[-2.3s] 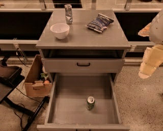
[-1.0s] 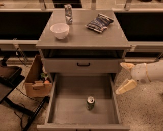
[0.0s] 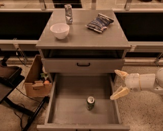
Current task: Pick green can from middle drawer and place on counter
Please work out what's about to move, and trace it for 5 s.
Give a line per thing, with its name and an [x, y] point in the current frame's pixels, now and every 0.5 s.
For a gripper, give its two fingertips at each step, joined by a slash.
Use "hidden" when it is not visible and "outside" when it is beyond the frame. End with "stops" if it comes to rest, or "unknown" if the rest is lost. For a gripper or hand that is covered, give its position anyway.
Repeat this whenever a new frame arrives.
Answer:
green soda can: [90, 103] [90, 103] [90, 103] [90, 103] [90, 103] [90, 103] [90, 103] [90, 103] [89, 104] [90, 102] [95, 93]
robot gripper: [111, 98]/[115, 71] [106, 108]/[113, 82] [104, 114]/[112, 89] [99, 115]/[107, 91] [92, 115]/[99, 91] [87, 112]/[91, 93] [85, 109]/[88, 94] [84, 106]/[87, 95] [84, 106]/[86, 97] [85, 104]/[87, 95] [89, 95]/[92, 86]

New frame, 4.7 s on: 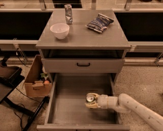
green soda can: [90, 101] [97, 89] [104, 77] [107, 63] [107, 48] [102, 38] [98, 33] stops
robot gripper: [85, 104]/[87, 94] [91, 91]/[94, 81] [98, 78]/[100, 69] [99, 62]/[103, 53] [99, 46]/[104, 38] [94, 35]/[100, 28] [91, 30]/[97, 25] [90, 30]/[97, 25] [91, 30]/[98, 25] [90, 30]/[98, 25] [90, 31]/[99, 25]

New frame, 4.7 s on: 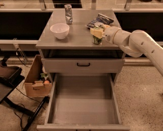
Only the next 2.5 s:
robot gripper: [90, 30]/[98, 25] [89, 31]/[99, 25] [86, 36]/[107, 23] [85, 30]/[107, 16] [93, 23]/[114, 7] [101, 18]/[121, 1]

